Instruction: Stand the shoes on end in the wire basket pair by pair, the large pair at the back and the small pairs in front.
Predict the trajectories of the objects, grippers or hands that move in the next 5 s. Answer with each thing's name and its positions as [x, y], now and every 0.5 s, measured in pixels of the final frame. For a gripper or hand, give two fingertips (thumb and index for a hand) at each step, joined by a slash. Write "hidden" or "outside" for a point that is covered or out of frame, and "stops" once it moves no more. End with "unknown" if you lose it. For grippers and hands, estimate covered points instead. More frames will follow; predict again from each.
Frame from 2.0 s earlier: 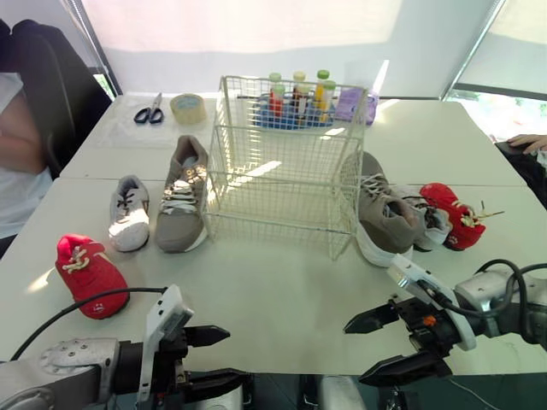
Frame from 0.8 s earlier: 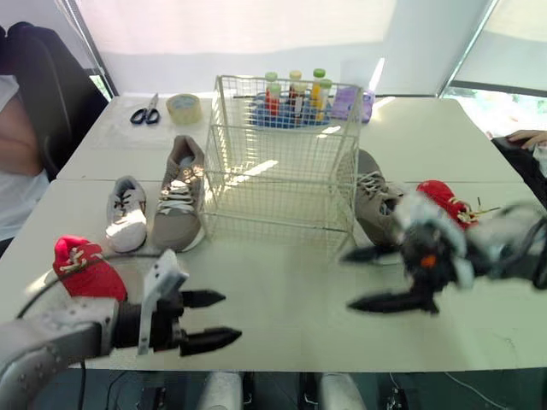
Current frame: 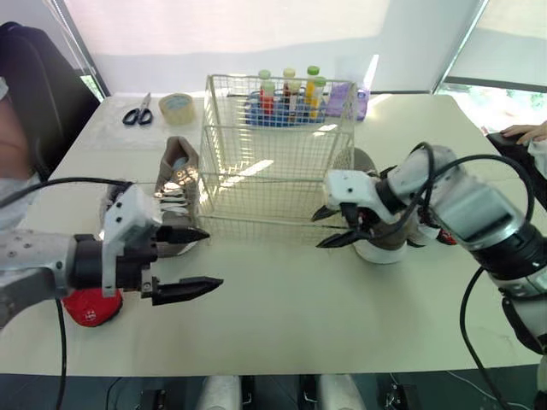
large grey sneaker: [370, 206] [362, 204] [368, 205] [361, 204] [362, 205] [364, 207] [363, 207] [361, 205] [408, 122] [366, 73] [281, 91]
small white shoe: [413, 213] [404, 210] [411, 211] [403, 210] [403, 211] [403, 212] [403, 213] [402, 212] [396, 208] [390, 206] [387, 207]
left gripper: [210, 235]/[224, 281] [212, 228]/[228, 270] [214, 229]/[229, 269] [222, 231]/[236, 272] [246, 247]/[261, 289] [270, 263]/[285, 306] [279, 274]/[298, 315] [276, 274]/[298, 311] [270, 268]/[289, 304] [207, 205]/[221, 226] [153, 141]/[163, 144]
right gripper: [311, 220]/[315, 246] [313, 222]/[311, 231] [326, 227]/[322, 239] [317, 221]/[320, 237] [341, 223]/[357, 230] [364, 225]/[395, 222] [367, 226]/[400, 219] [370, 217]/[391, 214] [434, 126]/[448, 124] [424, 61]/[434, 48] [364, 65]/[369, 41]
person's hand: [517, 143]/[501, 133] [508, 139]/[492, 130] [513, 142]/[498, 132] [505, 139]/[489, 130] [505, 142]/[489, 133] [504, 144]/[489, 135] [504, 145]/[488, 137] [479, 135]/[470, 128] outside outside outside

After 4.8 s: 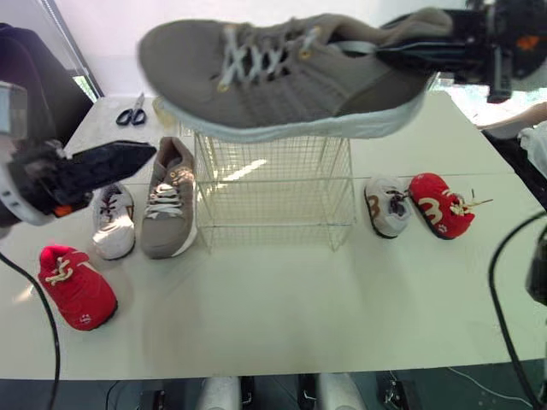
large grey sneaker: [292, 79] [265, 108] [250, 112] [261, 68] [279, 57] [304, 73] [323, 48] [328, 38] [319, 62] [319, 75] [320, 85]
left gripper: [147, 144]/[157, 150] [161, 137]/[171, 135] [167, 130]/[175, 123] [174, 115]/[179, 102] [200, 108]/[204, 95] [223, 119]/[228, 108] [230, 137]/[244, 136] [233, 187]/[252, 205] [225, 200]/[245, 221] [230, 200]/[248, 220] [236, 199]/[253, 219]
right gripper: [374, 53]/[380, 30] [349, 83]/[351, 58] [370, 79]/[381, 51] [389, 75]/[403, 67] [339, 83]/[342, 101] [326, 64]/[330, 85] [340, 15]/[346, 30] [339, 17]/[354, 3] [316, 64]/[339, 26] [316, 74]/[340, 32] [331, 75]/[353, 33]
person's hand: outside outside outside [483, 106]/[469, 110] [507, 101]/[506, 112] [527, 97]/[536, 112] [533, 92]/[538, 108] outside outside outside outside

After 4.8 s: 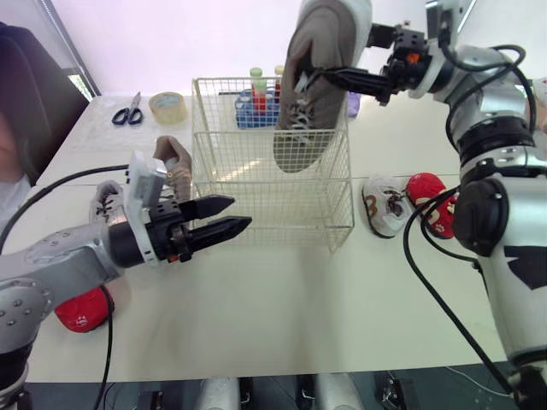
white wire basket: [271, 164] [271, 165] [272, 167] [273, 168] [280, 168] [282, 168] [282, 168] [286, 168] [293, 168] [285, 168] [285, 168]
large grey sneaker: [320, 80] [319, 93] [317, 105] [315, 117] [323, 117] [327, 117] [326, 117] [330, 118] [338, 119] [328, 118] [329, 118]
large grey sneaker: [168, 199] [168, 199] [168, 199] [168, 199] [174, 196] [174, 196] [174, 192] [189, 135] [218, 4] [254, 47] [250, 56]
small white shoe: [385, 206] [384, 206] [384, 206] [384, 206] [390, 209] [392, 210] [392, 210] [395, 211] [398, 214] [391, 210] [392, 210]
small white shoe: [110, 220] [110, 220] [110, 220] [110, 220] [119, 217] [118, 216] [117, 217] [121, 215] [128, 213] [120, 214] [121, 214]
left gripper: [235, 200]/[252, 220] [237, 199]/[255, 218] [240, 198]/[258, 216] [242, 196]/[261, 214] [139, 168]/[149, 173] [145, 171]/[152, 174] [165, 179]/[171, 183] [169, 178]/[174, 181] outside [222, 19]/[238, 25] [209, 14]/[234, 30]
right gripper: [320, 74]/[344, 32] [346, 76]/[368, 34] [371, 78]/[392, 36] [397, 80]/[416, 38] [353, 234]/[334, 179] [324, 286]/[305, 226] [314, 277]/[305, 222] [333, 243]/[333, 192] [379, 185]/[397, 144] [391, 182]/[409, 142] [381, 182]/[398, 142]

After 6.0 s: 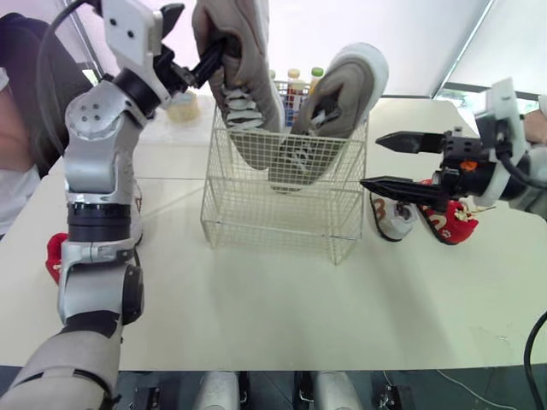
white wire basket: [286, 168] [286, 168] [285, 169] [285, 169] [285, 169] [283, 170] [277, 171] [273, 172] stops
large grey sneaker: [330, 118] [330, 118] [330, 120] [330, 120] [330, 119] [327, 120] [321, 121] [316, 121] [313, 117] stops
large grey sneaker: [241, 75] [259, 88] [244, 92] [247, 90] [245, 89] [242, 91] [234, 93] [229, 95] [221, 91] [220, 90] [227, 90]
small white shoe: [393, 211] [393, 211] [392, 212] [393, 212] [393, 211] [392, 210] [390, 206] [391, 201] [432, 115] hidden [289, 92]
small white shoe: [122, 214] [122, 214] hidden hidden [122, 215] [123, 216] [119, 219] [116, 221] stops
left gripper: [184, 5]/[226, 42] [224, 39]/[238, 61] [209, 73]/[224, 88] [199, 75]/[232, 91] [200, 166]/[225, 195] [239, 245]/[259, 283] [251, 261]/[272, 300] [242, 256]/[265, 294] [220, 237]/[238, 275] [186, 143]/[200, 157] [202, 104]/[215, 106]
right gripper: [359, 181]/[374, 141] [354, 184]/[371, 144] [353, 176]/[370, 137] [347, 177]/[365, 138] [391, 177]/[411, 153] [400, 212]/[430, 204] [384, 224]/[416, 220] [377, 208]/[404, 204] [419, 124]/[449, 107] outside [321, 120]/[333, 96]

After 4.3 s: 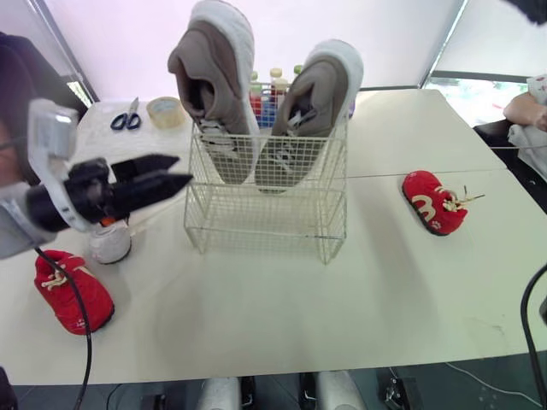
large grey sneaker: [217, 91] [224, 90] [227, 90] [230, 89] [230, 89] [229, 89] [228, 89] [227, 89] stops
small white shoe: hidden [289, 92] [281, 98] [260, 84] [275, 63] [291, 69] [313, 62] [333, 121] [329, 147] [318, 160] [313, 171]
left gripper: [180, 158]/[194, 177] [196, 120]/[209, 126] [210, 104]/[223, 100] [204, 96]/[213, 86] [222, 86]/[229, 72] [243, 91]/[251, 79] [237, 137]/[253, 142] [230, 186]/[248, 215] [183, 183]/[206, 211] [126, 167]/[157, 187] [79, 164]/[111, 175]
right gripper: outside [321, 120]/[333, 96] [314, 126]/[326, 102] [335, 117]/[346, 92] [337, 73]/[332, 88] [328, 46]/[324, 77] [353, 33]/[354, 52] [351, 107]/[359, 95] [364, 118]/[373, 88] [384, 107]/[390, 65] [382, 138]/[381, 83]

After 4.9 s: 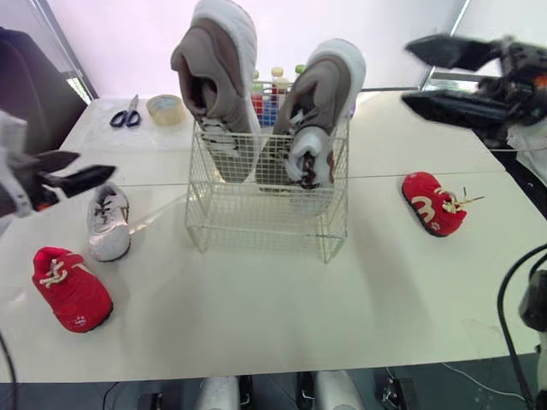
white wire basket: [268, 170] [281, 169] [282, 169] [284, 170] [284, 170] [283, 170] [282, 171] [282, 172] [284, 173] [284, 173] [280, 173]
large grey sneaker: [313, 116] [328, 117] [329, 118] [330, 118] [330, 119] [329, 120] [327, 121] [327, 121] [331, 122] [331, 122] [325, 122]
large grey sneaker: [219, 90] [238, 88] [241, 89] [243, 89] [245, 90] [244, 91] [241, 92] [240, 92] [243, 92] [244, 93] [238, 94]
small white shoe: [310, 171] [325, 172] [326, 172] [327, 172] [327, 173] [326, 173] [323, 174] [323, 175] [325, 176] [325, 176] [321, 176]
small white shoe: [109, 222] [120, 216] [118, 163] [117, 111] [138, 76] [235, 111] [244, 142] [246, 166] [250, 173] [250, 174] [245, 174]
left gripper: [80, 155]/[117, 168] [75, 201]/[85, 202] [80, 149]/[91, 155] [84, 97]/[97, 107] [112, 63]/[126, 74] [212, 101]/[228, 103] [224, 132]/[239, 137] [216, 160]/[236, 167] [214, 179]/[240, 193] [233, 199]/[261, 225] [293, 238]/[315, 280]
right gripper: [400, 98]/[404, 46] [312, 298]/[288, 232] [315, 270]/[299, 213] [317, 241]/[309, 193] [327, 220]/[325, 180] [354, 225]/[355, 189] [347, 223]/[350, 188] [336, 220]/[341, 185] [362, 199]/[371, 174] [412, 182]/[432, 172] [447, 221]/[492, 221]

